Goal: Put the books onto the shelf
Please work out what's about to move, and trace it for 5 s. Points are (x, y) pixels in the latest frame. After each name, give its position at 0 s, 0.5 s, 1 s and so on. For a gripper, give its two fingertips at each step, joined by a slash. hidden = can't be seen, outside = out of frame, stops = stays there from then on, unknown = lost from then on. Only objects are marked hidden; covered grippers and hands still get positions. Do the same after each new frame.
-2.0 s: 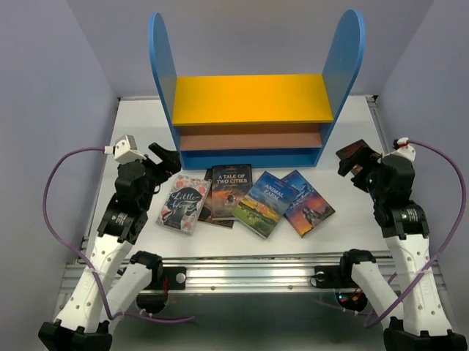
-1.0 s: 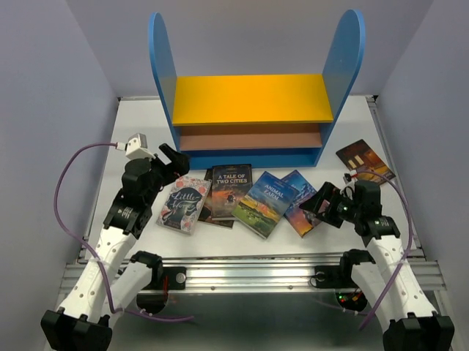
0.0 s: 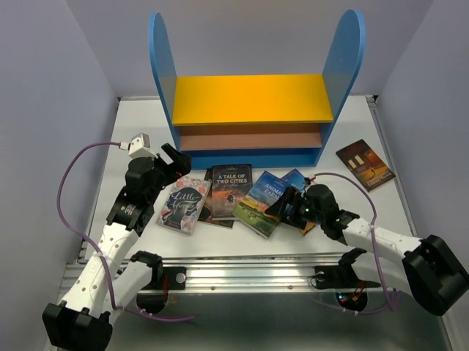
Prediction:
Animal Farm book, blue and green: (265, 205) (266, 202) (265, 200) (267, 195) (267, 184) (261, 183) (261, 180) (262, 171) (262, 167) (249, 140) (233, 108)
robot's left gripper: (169, 166)/(190, 157) (171, 167)/(191, 157) (174, 166)/(194, 158) (189, 159)/(207, 156) (211, 156)/(224, 164) (226, 157)/(234, 173) (235, 161)/(241, 179) (241, 157)/(247, 172) (248, 159)/(248, 160) (236, 141)/(237, 142) (221, 112)/(222, 113)
robot's right gripper: (266, 210)/(282, 219) (267, 205)/(278, 213) (273, 208)/(274, 208) (275, 201)/(277, 202) (275, 191)/(276, 190) (270, 190)/(271, 189) (273, 186)/(274, 185) (273, 180)/(274, 179) (276, 173)/(279, 171) (285, 154)/(308, 152) (300, 147)/(325, 151)

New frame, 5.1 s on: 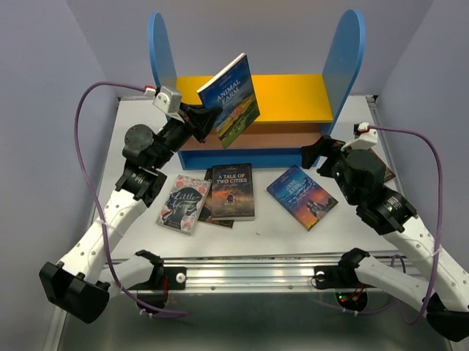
Animal Farm book, blue and green: (230, 102) (219, 62) (207, 52) (197, 59) (189, 68) (185, 69) (183, 70) stops
robot's left gripper: (219, 105)/(221, 106) (210, 61)/(213, 62) (201, 51)/(203, 51) (195, 65)/(197, 65) (187, 76)/(189, 76) (179, 75)/(182, 74) (181, 71)/(184, 70) (174, 82)/(200, 77) (164, 91)/(193, 83) (182, 124)/(208, 122) (200, 186)/(221, 181)
robot's right gripper: (303, 146)/(329, 152) (311, 150)/(338, 157) (308, 152)/(336, 158) (306, 152)/(333, 157) (307, 153)/(334, 157) (307, 153)/(335, 157) (308, 153)/(336, 157) (308, 153)/(335, 157) (305, 153)/(333, 157) (292, 159)/(318, 160) (257, 182)/(278, 182)

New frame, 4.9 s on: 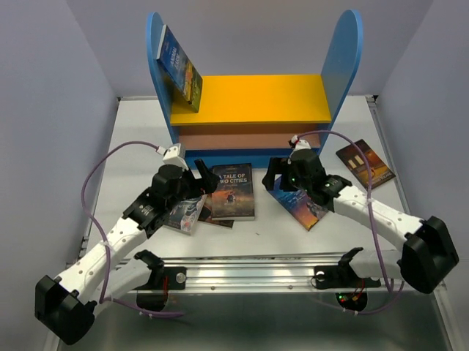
robot's left gripper: (197, 182)/(218, 178) (215, 193)/(225, 191) (217, 201)/(220, 200) (218, 196)/(220, 196) (218, 195)/(220, 194) stops
robot's right gripper: (263, 179)/(286, 179) (240, 183)/(259, 184) (232, 174)/(250, 176) (232, 170)/(251, 173) (234, 174)/(252, 177) (233, 173)/(251, 176) (234, 172)/(253, 176) (234, 170)/(252, 174) (239, 176)/(259, 179) (239, 191)/(258, 194) (234, 190)/(251, 194)

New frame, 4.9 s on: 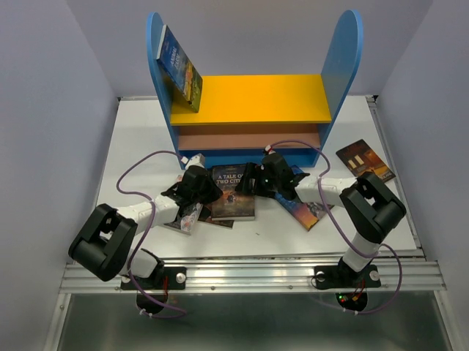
dark A Tale of Two Cities book: (232, 192) (229, 193) (232, 189) (245, 180) (257, 170) (263, 165) (261, 167) (257, 173) (252, 172) (246, 163) (237, 123)
robot's left gripper: (221, 193)/(221, 192) (222, 193)/(223, 193) (217, 193)/(233, 188) (216, 186)/(234, 184) (235, 183)/(247, 189) (244, 181)/(249, 190) (249, 193)/(253, 192) (248, 185)/(251, 185) (246, 180)/(247, 180) (237, 167)/(239, 171) (228, 126)/(233, 129)
robot's right gripper: (236, 191)/(254, 194) (241, 191)/(245, 191) (249, 194)/(251, 195) (262, 195)/(265, 195) (270, 175)/(274, 174) (276, 160)/(280, 160) (274, 161)/(278, 160) (269, 172)/(272, 172) (266, 172)/(269, 173) (266, 155)/(287, 157) (301, 142)/(325, 147)

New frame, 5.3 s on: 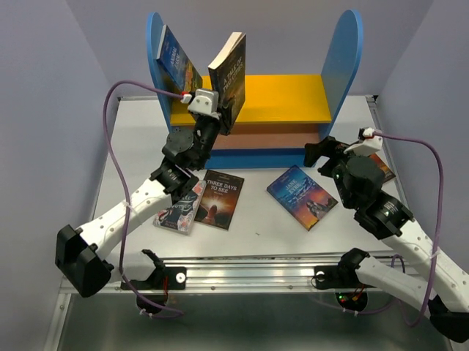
dark A Tale of Two Cities book: (229, 82) (224, 68) (205, 64) (195, 65) (192, 66) (188, 67) stops
Jane Eyre book, blue and orange: (302, 197) (302, 197) (302, 197) (302, 197) (302, 197) (302, 197) (302, 197) (302, 197) (301, 198) (298, 199) (288, 201)
robot's left gripper: (224, 96)/(231, 98) (215, 79)/(222, 80) (201, 75)/(207, 75) (192, 76)/(199, 75) (185, 75)/(202, 73) (180, 82)/(202, 77) (186, 102)/(215, 97) (200, 163)/(224, 160) (229, 188)/(249, 187) (237, 192)/(256, 191) (241, 201)/(260, 199)
robot's right gripper: (308, 143)/(334, 150) (307, 148)/(333, 155) (307, 149)/(334, 155) (307, 149)/(335, 155) (307, 149)/(334, 155) (303, 152)/(331, 157) (298, 159)/(324, 163) (292, 172)/(318, 176) (305, 177)/(328, 184) (298, 185)/(319, 192) (280, 205)/(298, 211)

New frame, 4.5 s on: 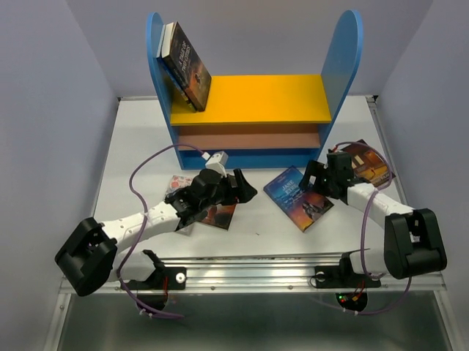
Jane Eyre book, blue and orange: (298, 199) (288, 201) (277, 204) (277, 203) (277, 202) (281, 195) (283, 190) (283, 188) (281, 184) (281, 185) (282, 190)
robot's left gripper: (237, 192)/(256, 191) (241, 201)/(260, 199) (250, 209)/(260, 208) (255, 208)/(260, 207) (256, 207)/(259, 207) (252, 194)/(270, 194) (263, 192)/(277, 191) (265, 195)/(275, 193) (266, 195)/(274, 193) (269, 200)/(273, 198) (267, 202)/(270, 201)
robot's right gripper: (298, 185)/(319, 192) (280, 205)/(298, 211) (278, 200)/(296, 207) (277, 193)/(292, 199) (280, 201)/(286, 204) (280, 189)/(280, 189) (282, 182)/(282, 182) (283, 178)/(283, 178) (284, 174)/(284, 174) (282, 178)/(282, 178) (282, 180)/(290, 184)

